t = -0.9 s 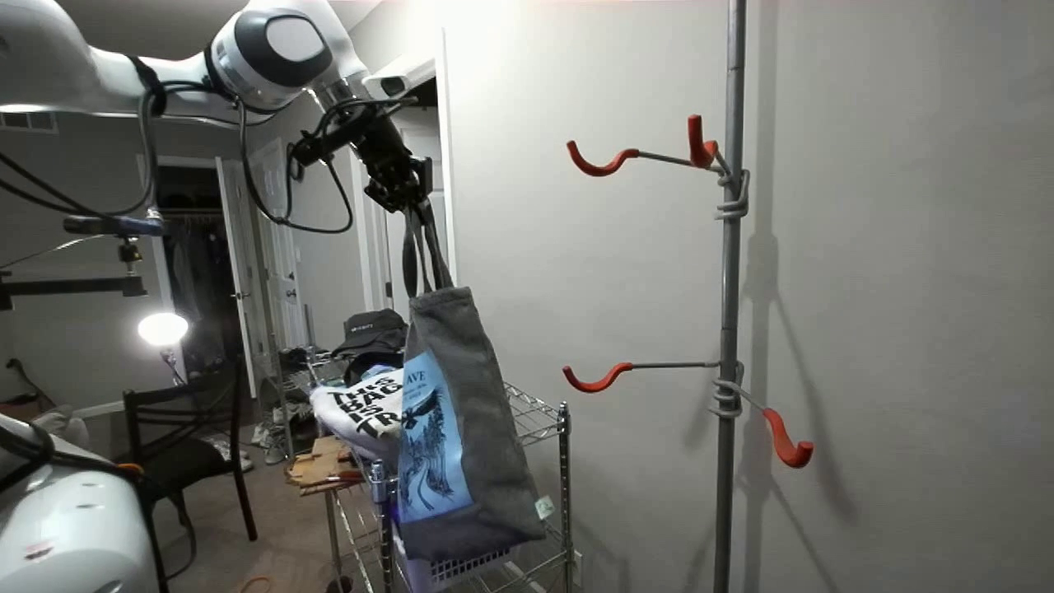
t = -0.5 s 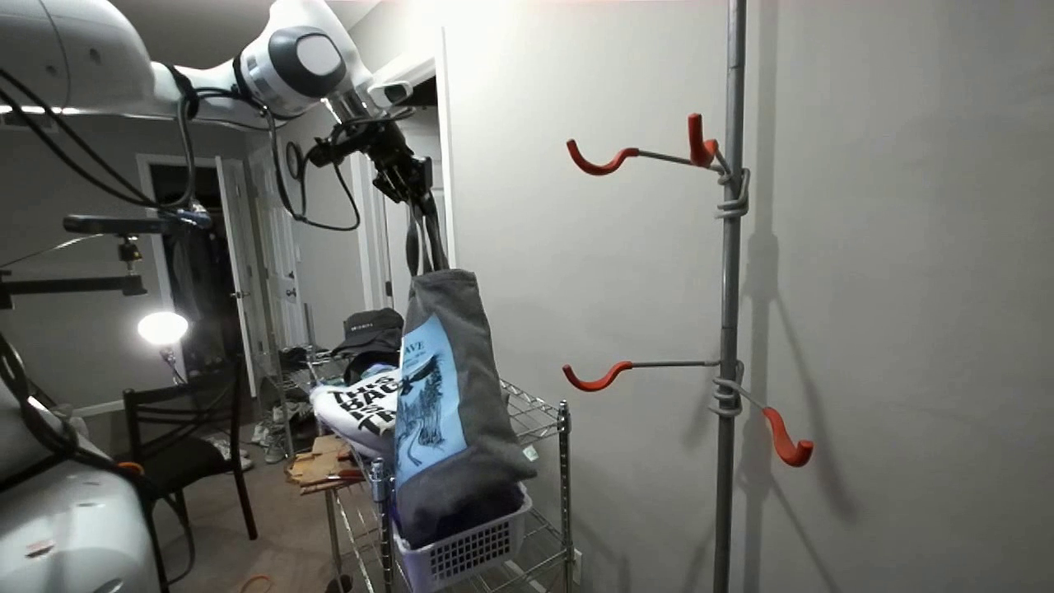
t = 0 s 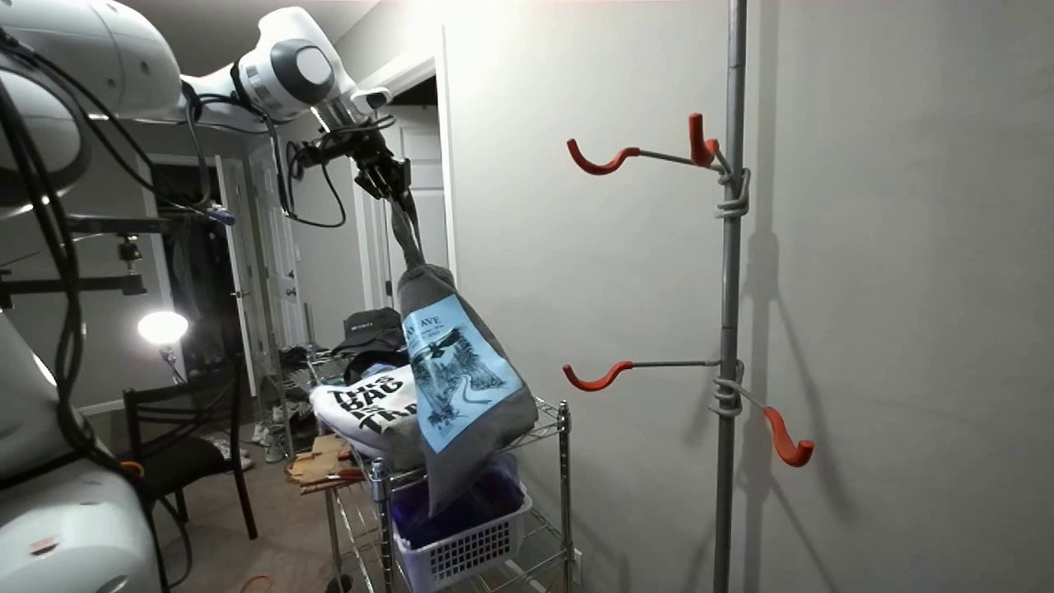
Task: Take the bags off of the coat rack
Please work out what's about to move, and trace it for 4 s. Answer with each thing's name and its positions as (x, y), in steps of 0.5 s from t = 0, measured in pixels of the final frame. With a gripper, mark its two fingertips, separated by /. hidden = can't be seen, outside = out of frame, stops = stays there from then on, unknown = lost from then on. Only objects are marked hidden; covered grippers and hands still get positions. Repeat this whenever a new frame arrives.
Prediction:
gray tote bag with blue print: (456, 376) (462, 377) (463, 381) (439, 390) (412, 401) (413, 407) stops
gripper: (409, 209)/(406, 210) (404, 221)/(402, 222) (402, 224)/(400, 225) (330, 268)/(328, 268) (296, 291)/(281, 293) (344, 298)/(312, 303) (387, 304)/(346, 314) (393, 275)/(350, 289) (397, 264)/(352, 279)

